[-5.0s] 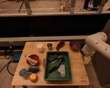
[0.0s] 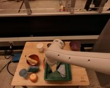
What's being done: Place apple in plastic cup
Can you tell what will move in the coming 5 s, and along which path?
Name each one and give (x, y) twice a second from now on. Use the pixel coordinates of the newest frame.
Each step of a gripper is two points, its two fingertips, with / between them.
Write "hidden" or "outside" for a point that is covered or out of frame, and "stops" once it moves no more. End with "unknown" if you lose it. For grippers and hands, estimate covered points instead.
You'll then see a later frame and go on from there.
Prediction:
robot's right gripper: (52, 71)/(44, 59) (49, 73)/(40, 61) (47, 74)/(37, 62) (44, 75)/(34, 64) (40, 75)/(30, 65) (38, 76)/(27, 67) (36, 78)/(26, 68) (36, 79)/(26, 69) (36, 79)/(26, 69) (35, 79)/(25, 69) (33, 79)/(24, 70)

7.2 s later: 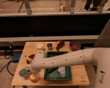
robot's right gripper: (34, 79)/(25, 69) (35, 80)/(24, 71) (36, 81)/(24, 73) (36, 81)/(25, 74) (37, 82)/(25, 74) (37, 82)/(26, 75) (37, 83)/(26, 75) (37, 83)/(26, 76) (37, 83)/(26, 76) stops

